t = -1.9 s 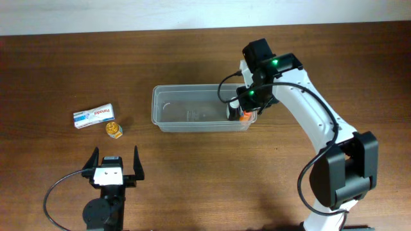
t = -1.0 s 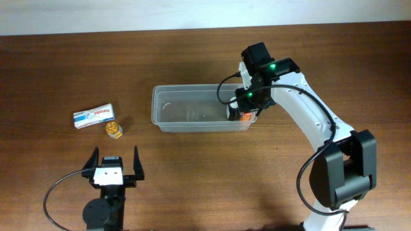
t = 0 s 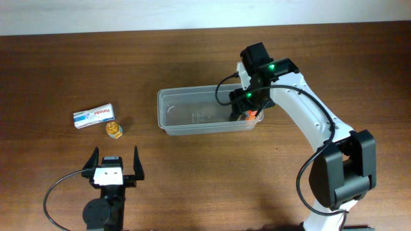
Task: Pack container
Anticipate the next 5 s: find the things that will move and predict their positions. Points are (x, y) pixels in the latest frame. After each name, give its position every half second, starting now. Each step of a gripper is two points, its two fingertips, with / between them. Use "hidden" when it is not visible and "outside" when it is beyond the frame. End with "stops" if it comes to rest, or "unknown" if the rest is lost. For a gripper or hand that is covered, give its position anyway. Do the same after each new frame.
robot's left gripper: (99, 148)/(134, 147) (99, 148)/(134, 147) (99, 148)/(134, 147) (99, 148)/(134, 147) (108, 143)/(143, 147) (94, 120)/(135, 128) (99, 96)/(135, 99) (87, 100)/(120, 90) (85, 114)/(110, 96) (89, 131)/(98, 104) (93, 124)/(97, 97)
robot's right gripper: (235, 110)/(255, 105) (235, 108)/(256, 103) (243, 86)/(276, 81) (333, 70)/(366, 88) (343, 76)/(375, 96) stops

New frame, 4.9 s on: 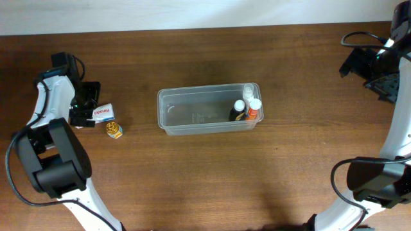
white Panadol box: (94, 116) (94, 116) (94, 116) (94, 119) (93, 118) (89, 89) (110, 68) (163, 79) (187, 91) (194, 102) (200, 109)
robot's left gripper: (94, 125)/(98, 98) (92, 125)/(96, 98) (95, 131)/(101, 108) (96, 125)/(101, 117) (96, 123)/(101, 118) (93, 95)/(99, 90) (113, 73)/(120, 71) (165, 81)/(171, 84) (188, 90)/(194, 95) (190, 101)/(195, 106) (200, 102)/(202, 109)

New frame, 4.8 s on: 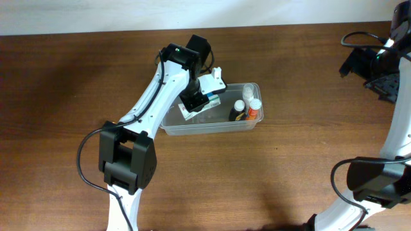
white Panadol box: (199, 107) (201, 111) (203, 116) stops
small jar with gold lid: hidden hidden hidden hidden hidden (114, 130) (114, 130) (116, 130) (117, 131) (116, 123) (136, 102)
robot's left gripper: (197, 103)/(200, 110) (201, 102)/(202, 112) (201, 97)/(204, 116) (201, 87)/(210, 113) (130, 62)/(161, 76) (99, 109)/(130, 105) (99, 117)/(129, 111) (103, 132)/(130, 126) (113, 131)/(124, 128) (111, 125)/(122, 122) (133, 93)/(145, 93)

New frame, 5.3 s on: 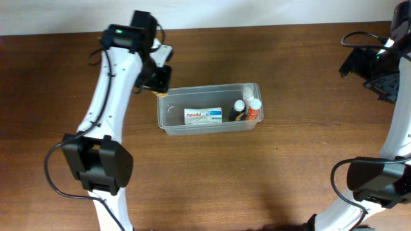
small jar with gold lid: (160, 90) (178, 99) (173, 107) (174, 111) (175, 111) (175, 114) (175, 117) stops
robot's left gripper: (158, 88)/(169, 91) (173, 97)/(184, 101) (169, 105)/(180, 108) (170, 110)/(181, 112) (171, 109)/(182, 110) (170, 112)/(181, 113) (171, 116)/(182, 117) (173, 119)/(184, 120) (172, 118)/(188, 119) (172, 118)/(188, 119) (172, 103)/(190, 104)

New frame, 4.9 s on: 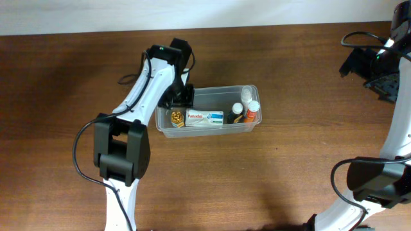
robot's left gripper: (172, 108)/(189, 108) (154, 86)/(187, 89) (125, 71)/(168, 73) (89, 88)/(141, 91) (73, 113)/(127, 119) (94, 104)/(138, 107) (105, 131)/(142, 134) (103, 139)/(139, 141) (110, 147)/(142, 147) stops

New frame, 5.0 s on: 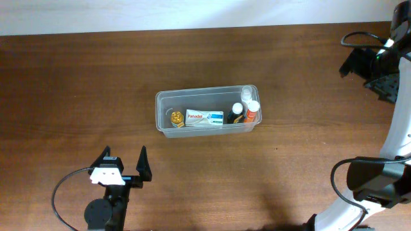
robot's right gripper: (343, 76)/(375, 95) (322, 71)/(359, 87) (321, 110)/(363, 119) (317, 117)/(356, 117) (297, 131)/(336, 126) (293, 134)/(329, 130) (285, 138)/(319, 134) (280, 143)/(312, 137) stops

